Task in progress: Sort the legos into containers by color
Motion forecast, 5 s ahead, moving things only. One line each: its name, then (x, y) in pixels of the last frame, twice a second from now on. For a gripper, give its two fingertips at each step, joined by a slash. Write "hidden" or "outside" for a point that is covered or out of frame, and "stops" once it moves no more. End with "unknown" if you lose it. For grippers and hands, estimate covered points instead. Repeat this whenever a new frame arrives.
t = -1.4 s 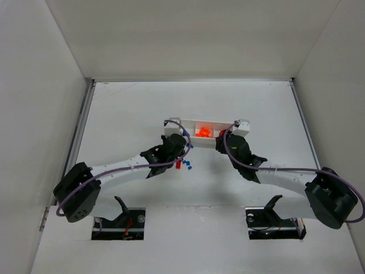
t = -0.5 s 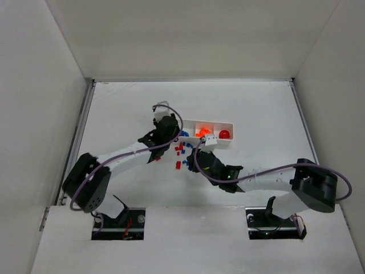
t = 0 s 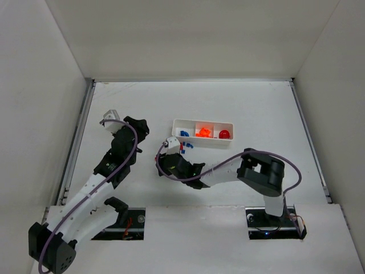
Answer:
small red lego: (158, 158) hidden hidden hidden hidden hidden (217, 135) stops
robot's left gripper: (137, 125)/(144, 120) (135, 126)/(142, 121) (135, 126)/(142, 121) (137, 127)/(144, 122) (173, 152)/(180, 152) (185, 170)/(192, 173) (187, 170)/(192, 172) (190, 166)/(192, 167) (191, 152)/(194, 153) (180, 129)/(183, 129) (176, 130)/(182, 129)
robot's right gripper: (157, 164)/(167, 160) (152, 161)/(161, 156) (154, 157)/(158, 155) (164, 157)/(168, 155) (207, 130)/(212, 130) (222, 127)/(230, 129) (223, 130)/(231, 131) (224, 131)/(231, 132) (225, 132)/(233, 133) (211, 142)/(217, 142) (183, 164)/(191, 162)

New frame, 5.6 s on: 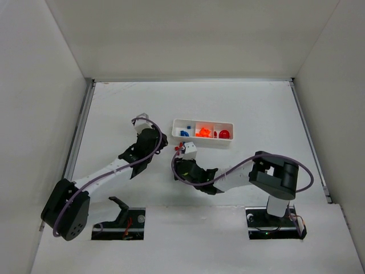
small blue lego: hidden hidden (188, 163) hidden hidden hidden hidden hidden hidden hidden (183, 132)
robot's left gripper: (159, 138)/(165, 136) (157, 150)/(163, 148) (168, 160)/(174, 159) (181, 159)/(188, 159) (183, 160)/(190, 161) (186, 164)/(191, 165) (186, 162)/(192, 163) (189, 159)/(193, 159) (182, 129)/(185, 128) (175, 130)/(182, 128) (154, 136)/(160, 133)
robot's right gripper: (173, 168)/(182, 166) (175, 163)/(178, 163) (201, 132)/(204, 132) (222, 127)/(225, 128) (219, 127)/(227, 129) (221, 132)/(230, 133) (221, 132)/(230, 133) (222, 133)/(230, 134) (220, 137)/(222, 137) (192, 156)/(198, 155) (170, 166)/(178, 163)

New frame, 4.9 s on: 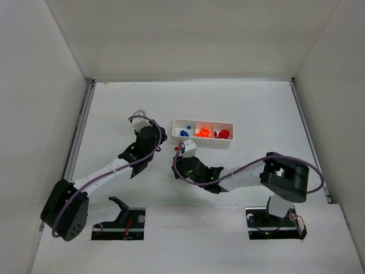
small blue lego: hidden hidden hidden (184, 162) hidden hidden hidden hidden hidden hidden (188, 132)
robot's left gripper: (156, 132)/(163, 129) (153, 142)/(160, 139) (155, 151)/(162, 149) (175, 160)/(183, 160) (180, 162)/(188, 163) (180, 162)/(188, 164) (182, 161)/(187, 162) (184, 160)/(186, 160) (182, 133)/(184, 133) (179, 131)/(185, 131) (163, 137)/(169, 135)
robot's right gripper: (172, 166)/(180, 163) (172, 164)/(176, 162) (176, 161)/(176, 161) (212, 130)/(212, 130) (223, 129)/(224, 129) (220, 131)/(226, 132) (221, 132)/(227, 133) (222, 133)/(227, 134) (220, 134)/(222, 134) (202, 149)/(205, 149) (177, 160)/(182, 159)

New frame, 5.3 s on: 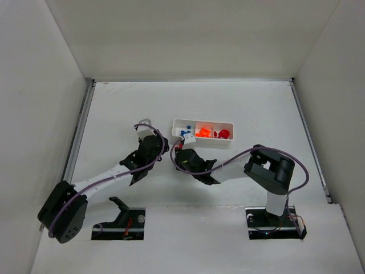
small blue lego: hidden hidden hidden (184, 151) hidden hidden hidden hidden hidden hidden (186, 134)
robot's left gripper: (159, 141)/(166, 139) (157, 147)/(163, 145) (158, 150)/(165, 148) (163, 156)/(170, 155) (178, 157)/(185, 157) (179, 155)/(187, 156) (183, 150)/(187, 150) (188, 145)/(192, 145) (180, 132)/(183, 132) (176, 131)/(184, 131) (164, 146)/(172, 145)
robot's right gripper: (175, 159)/(181, 157) (176, 154)/(181, 153) (177, 151)/(178, 151) (190, 144)/(191, 144) (219, 128)/(221, 129) (219, 129)/(226, 130) (220, 130)/(227, 132) (221, 130)/(227, 131) (218, 133)/(220, 133) (206, 148)/(206, 148) (201, 144)/(202, 144)

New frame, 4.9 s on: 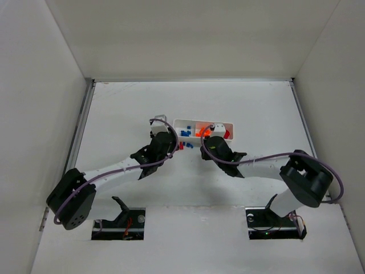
sloped red lego: (181, 146) hidden hidden hidden hidden hidden (185, 140) hidden hidden (220, 130) (220, 130)
robot's left gripper: (168, 139)/(176, 138) (162, 149)/(170, 148) (159, 149)/(166, 148) (157, 151)/(164, 149) (157, 152)/(164, 150) (159, 153)/(166, 152) (176, 151)/(183, 151) (187, 148)/(194, 148) (187, 148)/(192, 147) (183, 145)/(189, 145) (186, 143)/(190, 143)
robot's right gripper: (201, 148)/(202, 148) (202, 141)/(203, 141) (192, 143)/(196, 142) (180, 146)/(187, 145) (179, 145)/(184, 145) (181, 148)/(184, 148) (195, 136)/(198, 137) (221, 127)/(226, 128) (223, 127)/(230, 128) stops

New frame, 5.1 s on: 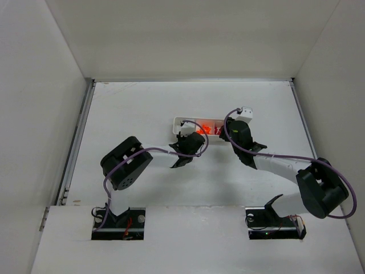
small red lego: hidden hidden (176, 148) (176, 148) hidden hidden hidden hidden hidden hidden (219, 132)
robot's left gripper: (187, 143)/(190, 143) (187, 139)/(191, 139) (178, 127)/(185, 126) (158, 136)/(165, 134) (152, 150)/(158, 147) (154, 151)/(161, 148) (153, 150)/(159, 148) (164, 151)/(171, 150) (185, 150)/(192, 150) (190, 148)/(195, 148) (192, 146)/(194, 146)
robot's right gripper: (222, 127)/(230, 128) (223, 127)/(230, 128) (213, 132)/(219, 132) (179, 154)/(186, 152) (171, 152)/(178, 150) (172, 149)/(179, 148) (173, 148)/(176, 147) (190, 137)/(193, 137) (225, 124)/(229, 125) stops

